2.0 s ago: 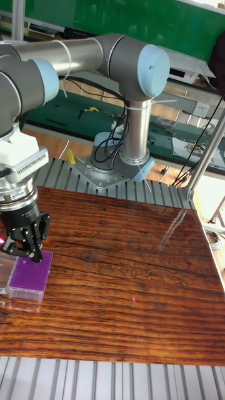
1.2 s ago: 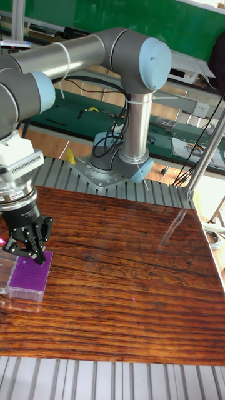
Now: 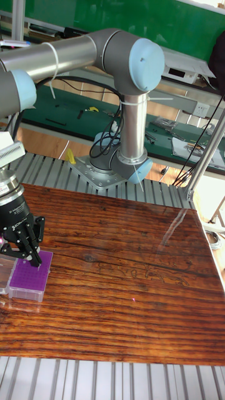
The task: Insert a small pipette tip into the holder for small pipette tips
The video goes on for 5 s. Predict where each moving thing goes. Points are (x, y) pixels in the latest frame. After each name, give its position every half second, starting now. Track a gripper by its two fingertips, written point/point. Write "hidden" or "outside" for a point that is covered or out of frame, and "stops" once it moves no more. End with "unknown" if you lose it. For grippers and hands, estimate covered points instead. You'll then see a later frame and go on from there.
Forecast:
small clear pipette tip: (39, 267) (39, 270) (40, 272) (41, 275) (41, 278) (40, 279) (39, 281) (38, 281) stops
black two-finger gripper: (37, 266)/(40, 263) (37, 268)/(40, 266) (38, 271)/(41, 268) (39, 274)/(42, 271) (39, 276)/(42, 273) (38, 278)/(41, 275) (37, 279)/(40, 277) (36, 280)/(39, 278) stops

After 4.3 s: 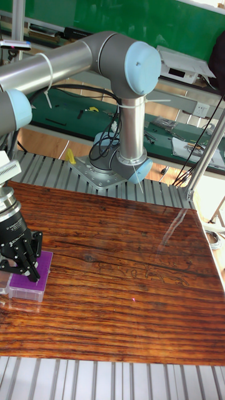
black two-finger gripper: (35, 281)/(38, 278) (35, 281)/(39, 279) (36, 282)/(39, 279) (36, 282)/(39, 280) (35, 282)/(40, 279) (36, 281)/(42, 277) (38, 280)/(45, 275) (47, 275)/(51, 273) (44, 273)/(47, 272) (29, 271)/(32, 270) (46, 268)/(49, 268)

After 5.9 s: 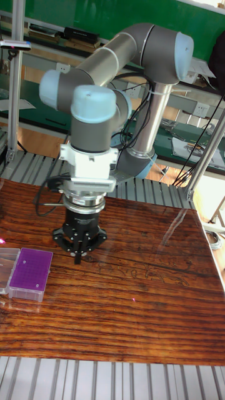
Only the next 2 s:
black two-finger gripper: (76, 264)/(79, 264) (79, 260)/(82, 260) (82, 256)/(86, 256) (90, 249)/(93, 249) (100, 240)/(103, 240)

